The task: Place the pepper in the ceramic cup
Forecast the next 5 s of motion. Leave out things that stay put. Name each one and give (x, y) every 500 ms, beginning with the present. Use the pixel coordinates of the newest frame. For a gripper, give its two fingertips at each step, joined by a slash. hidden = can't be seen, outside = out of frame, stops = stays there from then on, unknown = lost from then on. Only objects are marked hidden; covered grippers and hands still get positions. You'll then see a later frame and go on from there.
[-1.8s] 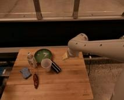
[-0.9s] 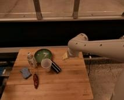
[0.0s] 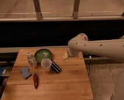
robot's right gripper: (63, 59)/(76, 56) (63, 59)/(76, 56) (55, 62)/(68, 57) (39, 67)/(54, 60) (38, 68)/(53, 60) (30, 74)/(45, 64) (23, 79)/(37, 67) (23, 83)/(36, 72) (25, 84)/(37, 73) (24, 84)/(37, 74) (26, 85)/(38, 75)

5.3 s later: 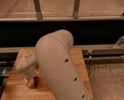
dark red pepper: (36, 81) (36, 81) (36, 80) (34, 81) (31, 74) (33, 67) (39, 62) (42, 60) (44, 58) (45, 57) (47, 56)
robot's right gripper: (27, 86)/(39, 76) (30, 85)/(39, 78) (34, 82)/(36, 80) (34, 81)/(34, 80) (29, 74)/(30, 73) (30, 64)/(31, 64) (38, 60)/(39, 59) (42, 57)/(43, 57) (42, 55)/(43, 55) (44, 55)/(44, 54) (46, 54)/(47, 54)

